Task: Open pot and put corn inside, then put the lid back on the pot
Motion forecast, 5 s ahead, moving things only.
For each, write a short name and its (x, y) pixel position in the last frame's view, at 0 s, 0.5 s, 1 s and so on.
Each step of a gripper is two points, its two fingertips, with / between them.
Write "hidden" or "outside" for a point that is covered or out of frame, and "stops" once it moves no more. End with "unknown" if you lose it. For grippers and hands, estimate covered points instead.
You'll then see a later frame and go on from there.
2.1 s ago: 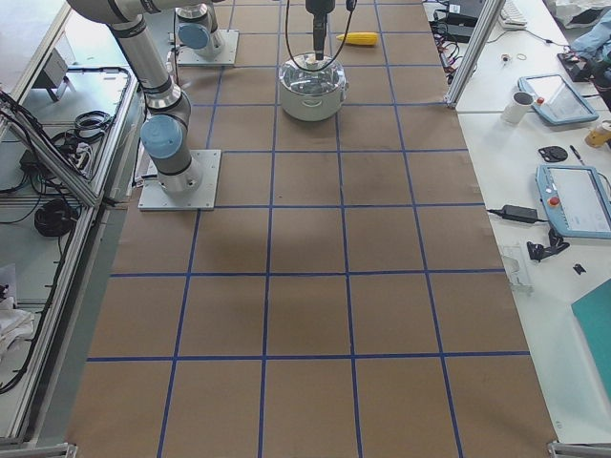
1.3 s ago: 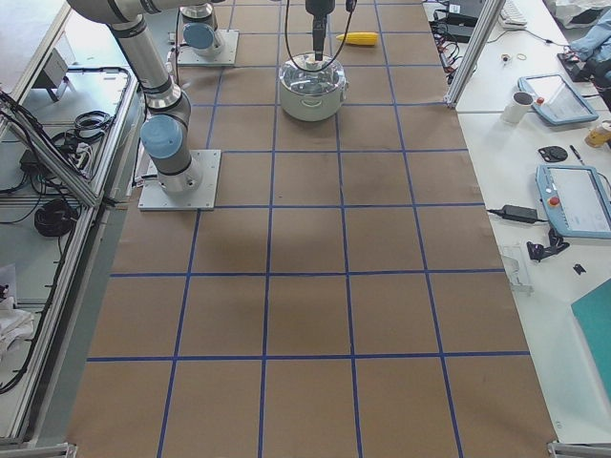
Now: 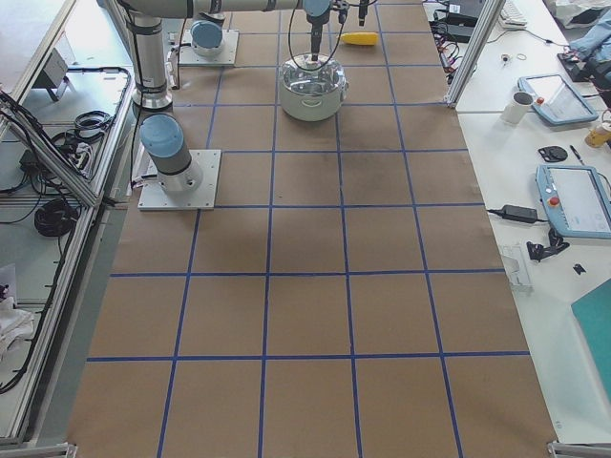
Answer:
glass pot lid: (311, 73) (311, 73) (313, 66) (316, 60) (319, 57) (321, 64) (321, 73) stops
yellow corn cob: (358, 39) (358, 39) (358, 35) (357, 30) (355, 25) (346, 27) (331, 44) (319, 58) (308, 73) (307, 81) (311, 87)
robot's left gripper: (364, 15)/(362, 26) (365, 29)/(364, 39) (365, 34)/(365, 43) (365, 37)/(365, 41) (363, 25)/(364, 30) (358, 26)/(358, 30) (343, 49)/(343, 53) (323, 70)/(323, 75) (314, 81)/(314, 86) (316, 79)/(315, 86) (324, 60)/(324, 72)
robot's right gripper: (316, 47)/(315, 61) (313, 58)/(312, 71) (313, 61)/(312, 70) (314, 59)/(314, 67) (317, 43)/(315, 51) (323, 54)/(321, 63) (321, 59)/(320, 69) stops

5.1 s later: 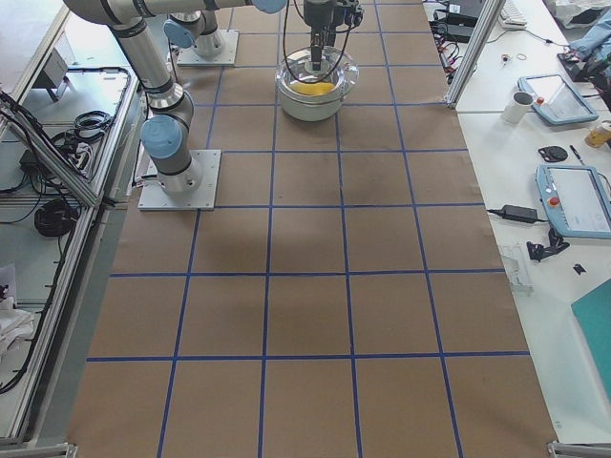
glass pot lid: (318, 71) (316, 63) (314, 55) (314, 56) (314, 61) (313, 68) stops
robot's left gripper: (327, 53)/(328, 66) (345, 15)/(346, 29) outside outside outside outside stops
robot's right gripper: (318, 59)/(317, 69) (317, 57)/(316, 67) (315, 46)/(313, 54) (315, 47)/(313, 55) (315, 57)/(313, 64) (315, 59)/(313, 67) stops

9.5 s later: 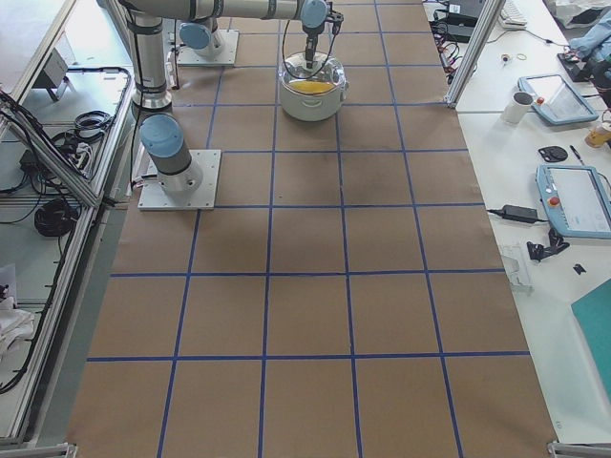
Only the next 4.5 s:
robot's right gripper: (312, 61)/(309, 68) (311, 61)/(309, 68) (313, 60)/(310, 68) (312, 62)/(309, 69) (312, 62)/(309, 69) (311, 63)/(309, 70) (311, 63)/(309, 71) (313, 48)/(309, 63) (317, 45)/(315, 62) (325, 55)/(324, 73)

